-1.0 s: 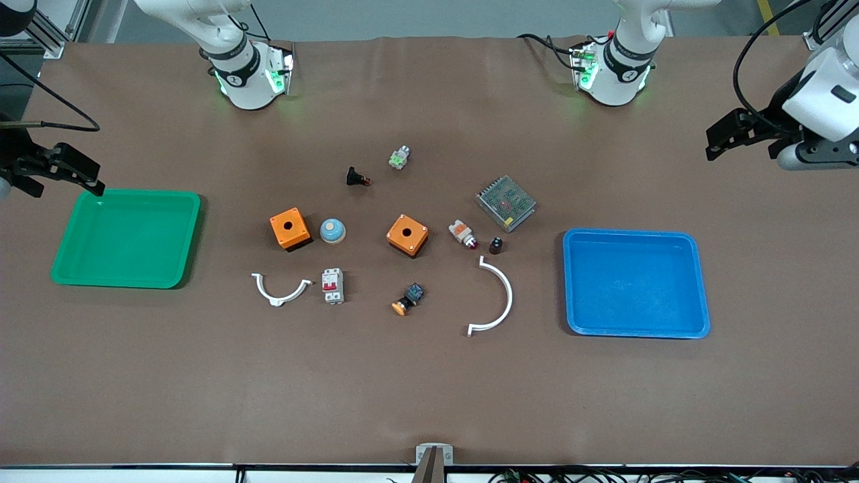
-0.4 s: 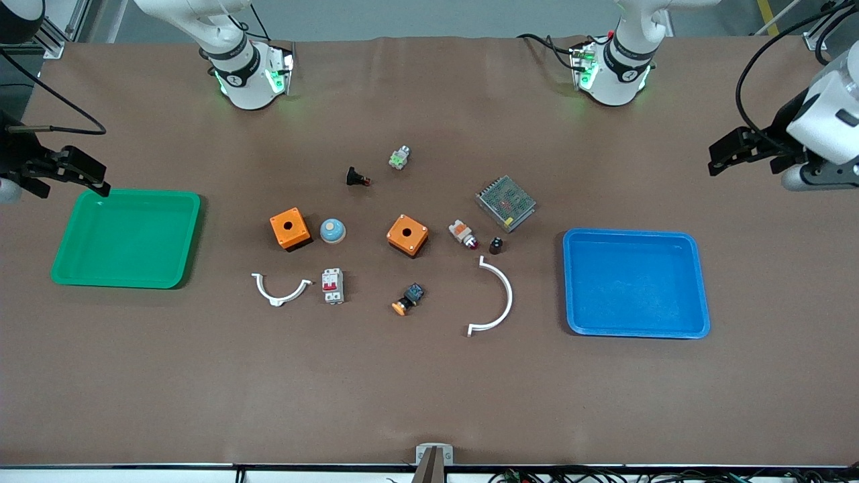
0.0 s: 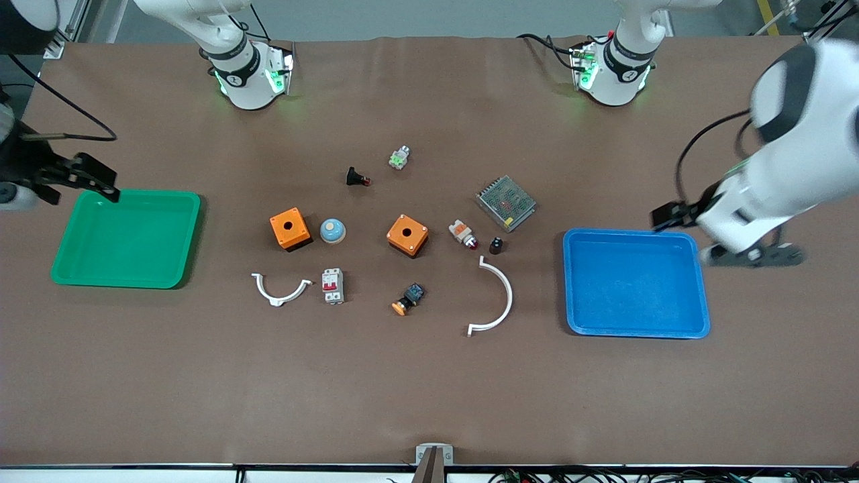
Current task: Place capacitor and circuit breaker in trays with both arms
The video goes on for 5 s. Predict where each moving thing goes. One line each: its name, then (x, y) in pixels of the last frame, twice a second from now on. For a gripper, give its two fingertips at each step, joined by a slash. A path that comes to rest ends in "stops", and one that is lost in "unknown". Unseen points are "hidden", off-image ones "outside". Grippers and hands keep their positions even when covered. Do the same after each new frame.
white and red circuit breaker: (333, 286) (333, 286) (333, 286) (333, 286) (333, 286) (333, 286) (327, 293) (307, 299) (180, 274) (129, 248) (135, 239)
small black cylindrical capacitor: (495, 246) (495, 246) (495, 246) hidden hidden hidden hidden (602, 264) (659, 271) (652, 279) (643, 283)
robot's left gripper: (656, 229)/(705, 229) (539, 270)/(578, 271) (499, 268)/(529, 271) (486, 250)/(510, 253) (486, 244)/(508, 246) (489, 242)/(503, 244) (517, 262)/(530, 262) (603, 270)/(617, 268) (664, 272)/(677, 269) (646, 279)/(658, 276) (639, 284)/(659, 279)
robot's right gripper: (63, 201)/(118, 199) (196, 253)/(243, 241) (266, 270)/(308, 260) (303, 277)/(341, 271) (310, 283)/(347, 278) (314, 286)/(349, 281) (323, 287)/(341, 285) (305, 300)/(321, 299) (173, 275)/(190, 275) (118, 249)/(134, 248) (125, 242)/(140, 242)

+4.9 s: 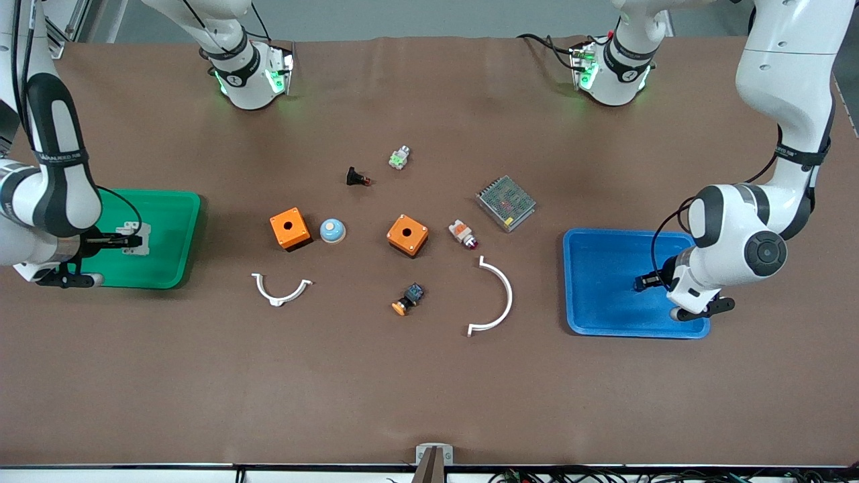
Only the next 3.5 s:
robot's left gripper: (639, 283)/(657, 279) (665, 296)/(702, 287) (737, 247)/(785, 238) (745, 187)/(801, 182) (735, 162)/(793, 158) (730, 169)/(787, 165) (720, 170)/(777, 168) (720, 170)/(777, 168)
robot's right gripper: (124, 240)/(139, 241) (125, 250)/(140, 250) (121, 250)/(143, 249) (89, 268)/(132, 262) (98, 257)/(147, 254) (55, 238)/(108, 236) (48, 223)/(104, 220) (44, 215)/(100, 212)

